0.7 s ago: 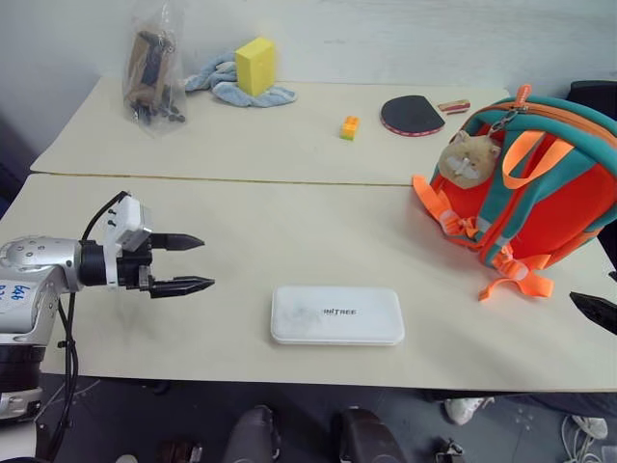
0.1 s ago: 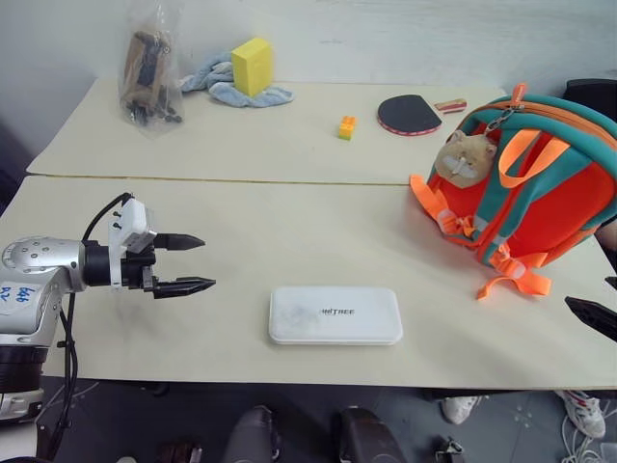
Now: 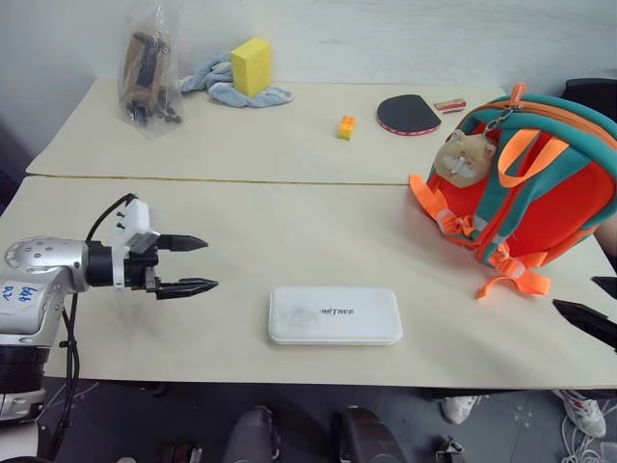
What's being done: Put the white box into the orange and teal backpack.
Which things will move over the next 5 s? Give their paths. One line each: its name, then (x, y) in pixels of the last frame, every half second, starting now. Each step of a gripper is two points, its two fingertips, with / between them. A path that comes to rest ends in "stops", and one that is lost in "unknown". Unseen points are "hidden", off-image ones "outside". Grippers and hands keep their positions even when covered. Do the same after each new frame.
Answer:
white box: (336, 314) (336, 314) (337, 314) (341, 314) (347, 313) (346, 315) (333, 317) (331, 310) (334, 294) (345, 259) (329, 190)
orange and teal backpack: (531, 183) (531, 183) (532, 184) (535, 186) (540, 189) (534, 189) (526, 186) (543, 193) (550, 196) (552, 196) (547, 193)
tan plush keychain: (467, 160) (467, 160) (467, 160) (469, 162) (473, 165) (468, 166) (461, 165) (478, 169) (485, 170) (489, 170) (482, 166)
left gripper: (209, 244)/(219, 283) (242, 292)/(248, 307) (268, 318)/(272, 318) (274, 314)/(281, 312) (287, 309)/(297, 305) (291, 308)/(302, 304) (282, 314)/(290, 311) (296, 314)/(303, 311) (304, 301)/(310, 298) (308, 269)/(313, 266) (299, 209)/(303, 205)
right gripper: (591, 279)/(552, 302) (491, 302)/(474, 310) (423, 315)/(419, 313) (414, 313)/(410, 311) (408, 311)/(404, 308) (414, 311)/(410, 309) (416, 317)/(412, 315) (400, 321)/(396, 319) (410, 313)/(404, 314) (448, 287)/(439, 295) (521, 216)/(487, 229)

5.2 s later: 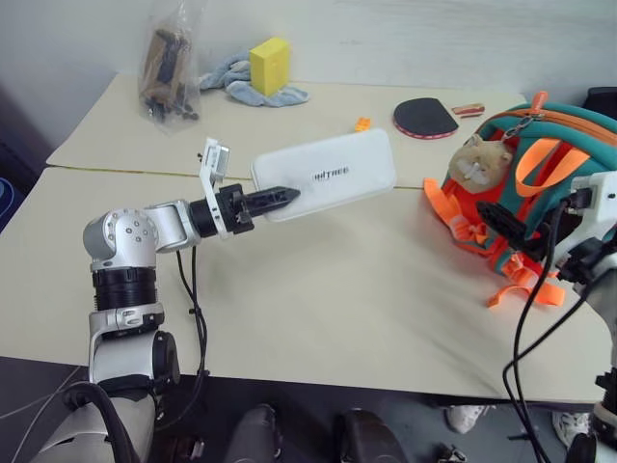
white box: (324, 175) (313, 161) (354, 133) (348, 144) (342, 162) (400, 212) hidden hidden hidden hidden hidden
orange and teal backpack: (545, 191) (539, 191) (496, 235) (491, 255) (490, 258) (494, 257) (492, 258) (490, 265) (491, 267) (492, 268) (494, 272)
tan plush keychain: (479, 164) (464, 163) (405, 219) (410, 249) (409, 256) (395, 254) (387, 252) (397, 249) (409, 248) (403, 239) (369, 241)
left gripper: (296, 196)/(301, 192) (290, 183)/(295, 179) (308, 165)/(313, 161) (289, 173)/(294, 169) (284, 185)/(289, 183) (355, 220)/(355, 228) (420, 240)/(415, 253) (344, 195)/(335, 234) (382, 200)/(373, 252) (393, 214)/(386, 244) (347, 221)/(343, 237)
right gripper: (511, 193)/(476, 205) (501, 181)/(465, 197) (478, 238)/(459, 252) (489, 270)/(476, 282) (498, 279)/(488, 290) (475, 272)/(463, 283) (452, 276)/(439, 287) (454, 286)/(441, 298) (454, 288)/(442, 299) (456, 288)/(443, 300) (475, 293)/(459, 308)

